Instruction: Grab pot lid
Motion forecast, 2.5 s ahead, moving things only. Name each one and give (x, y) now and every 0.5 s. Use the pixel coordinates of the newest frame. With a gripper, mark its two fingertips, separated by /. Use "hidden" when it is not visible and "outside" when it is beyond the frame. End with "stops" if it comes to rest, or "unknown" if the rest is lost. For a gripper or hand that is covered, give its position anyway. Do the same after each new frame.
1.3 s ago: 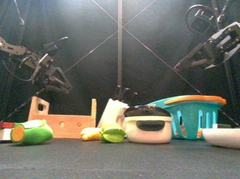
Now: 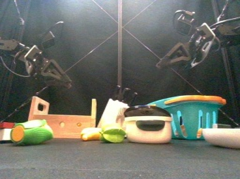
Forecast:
robot's left gripper: (71, 82)/(71, 76) (72, 64)/(71, 59) (69, 66)/(67, 60) (68, 69)/(65, 64) (66, 71)/(64, 66) (65, 72)/(63, 67)
robot's right gripper: (161, 61)/(161, 61) (150, 66)/(150, 66) (144, 76)/(146, 87) (146, 90)/(148, 99) (143, 95)/(146, 104) (145, 100)/(147, 108)

